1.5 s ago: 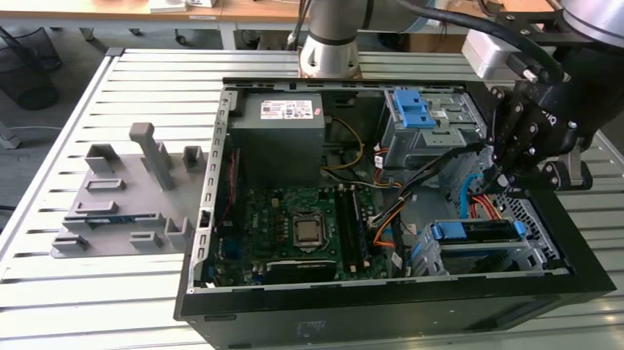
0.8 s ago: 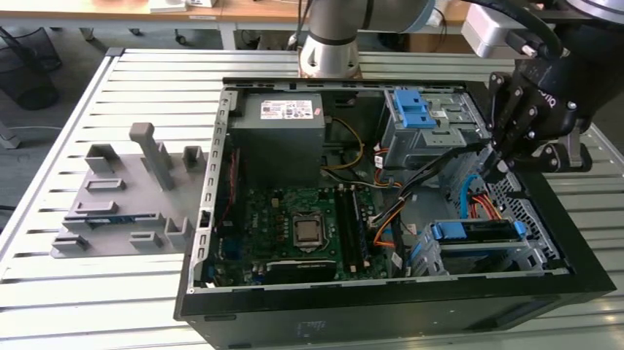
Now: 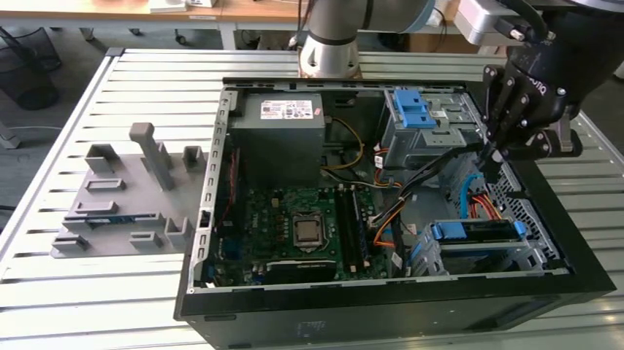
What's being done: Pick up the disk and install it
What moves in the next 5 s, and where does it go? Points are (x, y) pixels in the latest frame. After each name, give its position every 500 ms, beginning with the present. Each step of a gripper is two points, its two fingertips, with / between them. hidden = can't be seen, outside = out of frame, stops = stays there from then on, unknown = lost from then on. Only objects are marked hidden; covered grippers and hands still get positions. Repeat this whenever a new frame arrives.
gripper: (486, 166)/(486, 167) (484, 162)/(485, 163) (482, 161)/(487, 169) (482, 163)/(487, 172) (482, 165)/(487, 175) (483, 171)/(489, 181) (484, 176)/(490, 186) (484, 181)/(490, 190) (484, 183)/(490, 192) (484, 186)/(487, 191) (482, 186)/(484, 190)

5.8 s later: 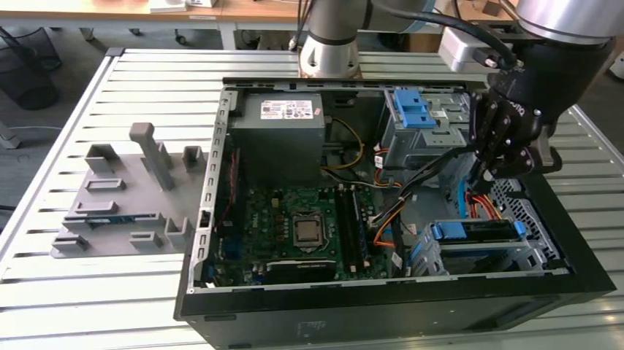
gripper: (477, 184)/(479, 187) (477, 189)/(479, 193) (477, 191)/(479, 195) (476, 190)/(478, 194) (474, 188)/(476, 191) (476, 194)/(478, 199) (476, 197)/(478, 201) (477, 197)/(479, 202) (476, 201)/(478, 206) (477, 207)/(479, 211) (477, 207)/(479, 212)

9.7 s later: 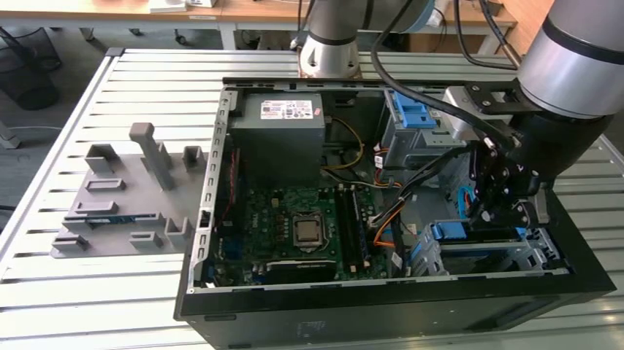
gripper: (476, 218)/(478, 222) (476, 219)/(478, 223) (475, 220)/(477, 224) (475, 220)/(477, 224) (475, 220)/(477, 224) (474, 217)/(478, 227) (474, 217)/(479, 226) (475, 215)/(480, 225) (477, 213)/(482, 223) (480, 210)/(484, 220) (483, 207)/(487, 216)

